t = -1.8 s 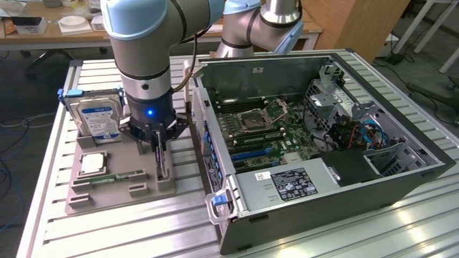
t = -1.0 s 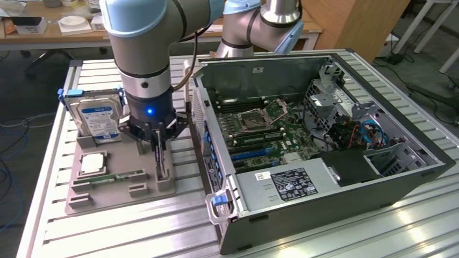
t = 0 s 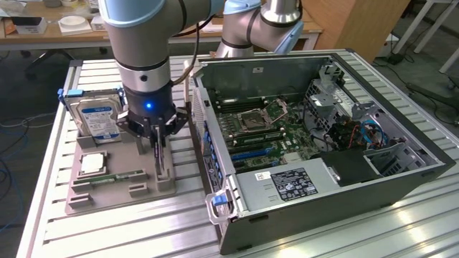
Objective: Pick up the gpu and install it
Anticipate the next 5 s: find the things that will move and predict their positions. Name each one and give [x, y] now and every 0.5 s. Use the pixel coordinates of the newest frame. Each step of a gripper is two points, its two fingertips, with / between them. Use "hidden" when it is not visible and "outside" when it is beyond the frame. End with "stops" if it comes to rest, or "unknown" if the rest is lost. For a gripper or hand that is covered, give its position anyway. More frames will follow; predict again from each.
graphics card: [158, 146] [158, 146] [158, 145] [157, 143] [158, 142] [158, 140] [157, 139] [157, 139] [157, 138] [156, 134] [155, 128]
gripper: [163, 145]/[154, 146] [163, 144]/[154, 145] [163, 143]/[154, 144] [162, 141]/[153, 142] [162, 140]/[153, 141] [162, 139]/[153, 140] [161, 137]/[153, 138] [161, 137]/[153, 138] [161, 137]/[152, 138] [161, 133]/[152, 134] [160, 127]/[150, 128]

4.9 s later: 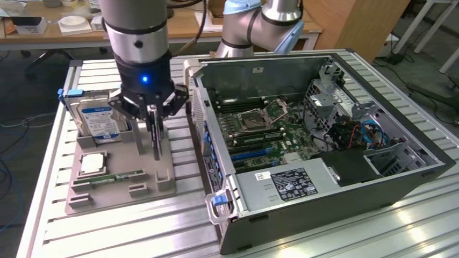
graphics card: [155, 130] [154, 121] [153, 113] [152, 110] [152, 110] [151, 107] [149, 91] [153, 83] [162, 79] [172, 76] [183, 74]
gripper: [160, 128]/[151, 129] [159, 120]/[149, 121] [158, 112]/[148, 113] [157, 111]/[147, 112] [157, 114]/[147, 115] [157, 110]/[147, 111] [154, 93]/[143, 93] [152, 80]/[141, 81] [158, 80]/[146, 81] [172, 79]/[161, 80] [186, 79]/[175, 79]

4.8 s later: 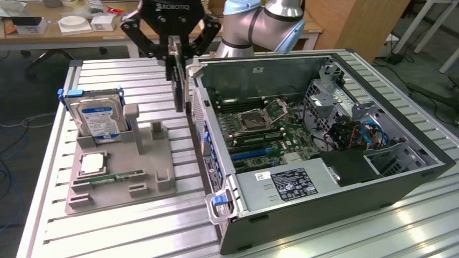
graphics card: [177, 74] [192, 73] [207, 72] [219, 73] [228, 72] [240, 70] [250, 70] [261, 70] [268, 70] [275, 69] [281, 69]
gripper: [181, 79]/[170, 79] [194, 78]/[184, 79] [208, 77]/[197, 78] [218, 76]/[208, 77] [225, 76]/[215, 76] [237, 75]/[227, 76] [248, 74]/[239, 75] [257, 73]/[248, 74] [266, 73]/[257, 73] [276, 72]/[267, 73] [278, 72]/[270, 72]

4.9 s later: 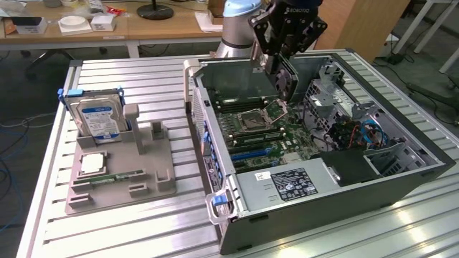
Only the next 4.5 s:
graphics card: [280, 69] [283, 69] [288, 69] [295, 69] [302, 68] stops
gripper: [278, 72]/[270, 72] [280, 72]/[271, 72] [287, 72]/[278, 72] [295, 71]/[287, 72] [302, 71]/[294, 72] [305, 71]/[297, 72] stops

